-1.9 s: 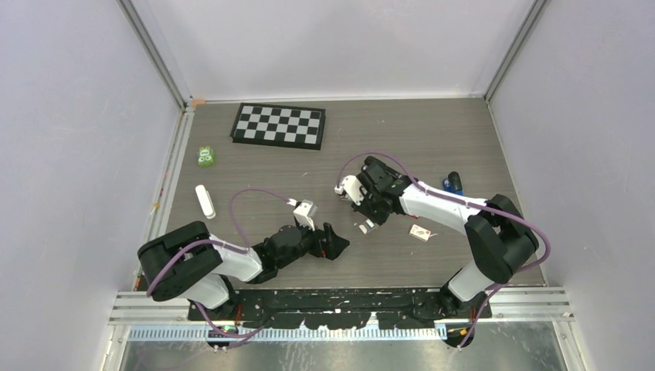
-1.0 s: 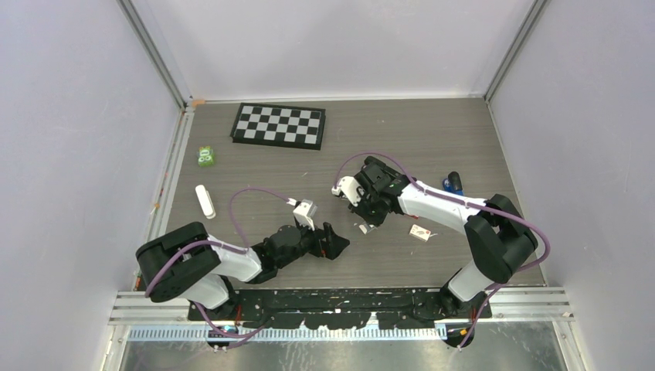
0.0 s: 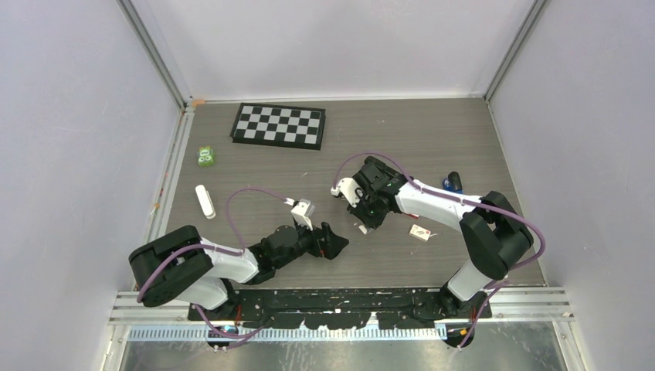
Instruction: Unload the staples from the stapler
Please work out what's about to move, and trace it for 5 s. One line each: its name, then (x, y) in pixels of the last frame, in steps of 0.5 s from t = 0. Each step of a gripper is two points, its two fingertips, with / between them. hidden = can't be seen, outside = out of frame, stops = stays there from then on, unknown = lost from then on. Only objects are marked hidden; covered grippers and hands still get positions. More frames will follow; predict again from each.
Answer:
robot's left gripper: (328, 231)/(348, 239) (326, 232)/(347, 240) (325, 232)/(345, 240) (324, 231)/(344, 239) (321, 229)/(341, 238) (320, 234)/(340, 242) (324, 233)/(344, 241) (337, 222)/(348, 226) (346, 216)/(353, 218) (349, 216)/(355, 218) (353, 217)/(359, 218)
robot's right gripper: (367, 226)/(369, 223) (366, 227)/(367, 224) (369, 223)/(370, 220) (372, 219)/(373, 217) (371, 222)/(373, 220) (370, 224)/(371, 222) (371, 218)/(372, 216) (375, 212)/(377, 210) (376, 214)/(378, 212) stops

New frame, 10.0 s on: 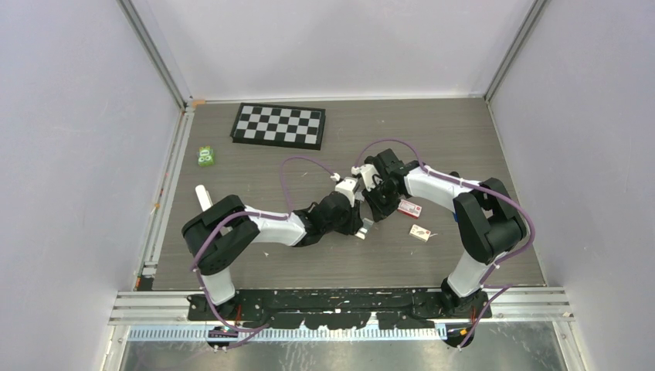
small white tray of staples: (364, 229) (364, 229) (364, 229) (364, 229) (364, 229) hidden hidden hidden hidden (356, 241) (356, 241)
robot's left gripper: (357, 221)/(363, 223) (354, 217)/(362, 220) (328, 234)/(348, 245) (331, 222)/(353, 237) (352, 222)/(372, 235) (354, 225)/(369, 235) (359, 225)/(370, 233) (361, 228)/(368, 234) (353, 237)/(358, 246) (340, 229)/(353, 248) (322, 231)/(339, 256)
robot's right gripper: (376, 220)/(377, 219) (373, 220)/(375, 218) (372, 218)/(375, 214) (395, 213)/(407, 186) (399, 222)/(410, 198) (403, 217)/(417, 196) (403, 217)/(417, 197) (404, 220)/(417, 199) (405, 234)/(411, 208) (407, 246)/(407, 217) (387, 234)/(387, 229)

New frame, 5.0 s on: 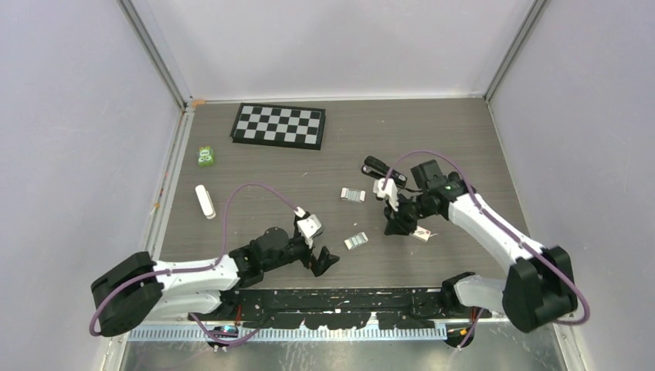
robot's left gripper: (322, 232)/(339, 256) (336, 229)/(350, 254) (347, 225)/(358, 246) (350, 229)/(358, 246) (352, 233)/(358, 244) (354, 237)/(359, 247) (355, 242)/(359, 253) stops
robot's right gripper: (386, 232)/(386, 228) (373, 230)/(374, 229) (369, 237)/(370, 236) (367, 238)/(368, 237) (367, 239)/(368, 237) (386, 225)/(394, 205) (413, 246)/(416, 217) (419, 245)/(424, 220) (416, 238)/(422, 216) (416, 239)/(421, 220) (415, 240)/(417, 228)

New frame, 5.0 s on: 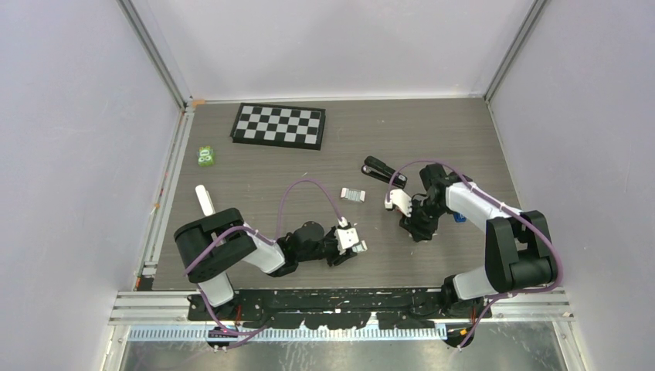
small white tray of staples: (356, 248) (357, 249) (358, 250) (359, 250) (362, 249) (366, 247) (369, 245) stops
white staple box sleeve with red mark: (420, 233) (413, 236) (399, 239) (392, 243) stops
robot's left gripper: (355, 243)/(358, 253) (355, 244)/(358, 254) (357, 246)/(359, 256) (358, 245)/(361, 256) (362, 243)/(364, 254) (365, 241)/(367, 252) (366, 241)/(368, 251) (367, 241)/(370, 250) stops
robot's right gripper: (415, 240)/(417, 228) (411, 240)/(412, 231) (394, 243)/(393, 235) (385, 251)/(382, 236) (398, 235)/(398, 223) (411, 237)/(412, 230) (410, 241)/(411, 237) (407, 244)/(408, 240) (404, 244)/(405, 240) stops

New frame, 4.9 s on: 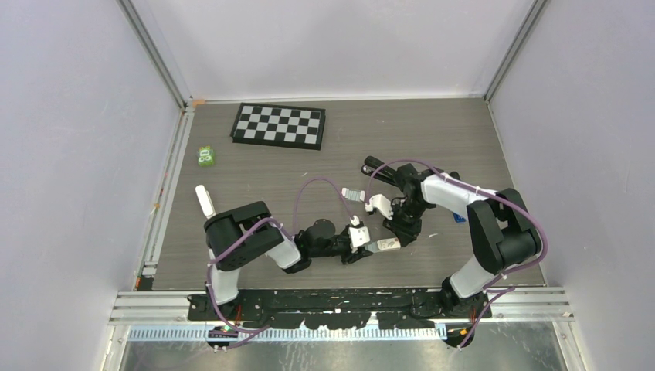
robot's left gripper: (371, 243)/(374, 253) (372, 243)/(374, 253) (374, 243)/(376, 252) (372, 234)/(378, 255) (359, 214)/(372, 236) (331, 223)/(346, 237) (324, 216)/(341, 228) (336, 233)/(340, 235) (345, 249)/(345, 249) (354, 249)/(355, 249) (361, 249)/(361, 249)
robot's right gripper: (403, 245)/(403, 241) (402, 245)/(402, 241) (401, 246)/(402, 242) (402, 246)/(403, 240) (406, 231)/(409, 224) (407, 229)/(409, 217) (408, 230)/(409, 218) (411, 238)/(411, 227) (409, 244)/(408, 240) (404, 247)/(403, 242) (400, 248)/(399, 243)

